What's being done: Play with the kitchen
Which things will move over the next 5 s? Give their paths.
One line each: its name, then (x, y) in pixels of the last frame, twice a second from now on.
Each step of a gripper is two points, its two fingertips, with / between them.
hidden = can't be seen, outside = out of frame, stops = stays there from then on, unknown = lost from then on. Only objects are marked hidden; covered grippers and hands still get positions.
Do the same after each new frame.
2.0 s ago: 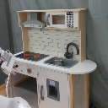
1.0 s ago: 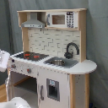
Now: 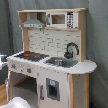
white robot gripper: (6, 57)/(7, 64) (3, 57)/(6, 63) (1, 56)/(6, 62) (1, 57)/(7, 63) (2, 58)/(8, 63) (3, 60)/(10, 65) (4, 63)/(12, 68) (7, 66)/(15, 71) (11, 70)/(19, 74) (19, 71)/(26, 75) (23, 71)/(30, 75)

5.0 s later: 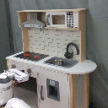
white robot gripper: (23, 71)/(30, 75) (24, 70)/(31, 73) (23, 69)/(31, 72) (21, 70)/(29, 73) (25, 69)/(32, 72) (25, 70)/(32, 72) (26, 70)/(33, 72) (26, 70)/(32, 72) (26, 69)/(31, 72) (27, 69)/(31, 72) (27, 69)/(31, 73)

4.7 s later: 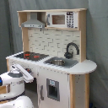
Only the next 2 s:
white robot gripper: (27, 69)/(31, 73) (27, 69)/(30, 73) (27, 68)/(30, 74) (27, 67)/(31, 75) (26, 66)/(31, 76)

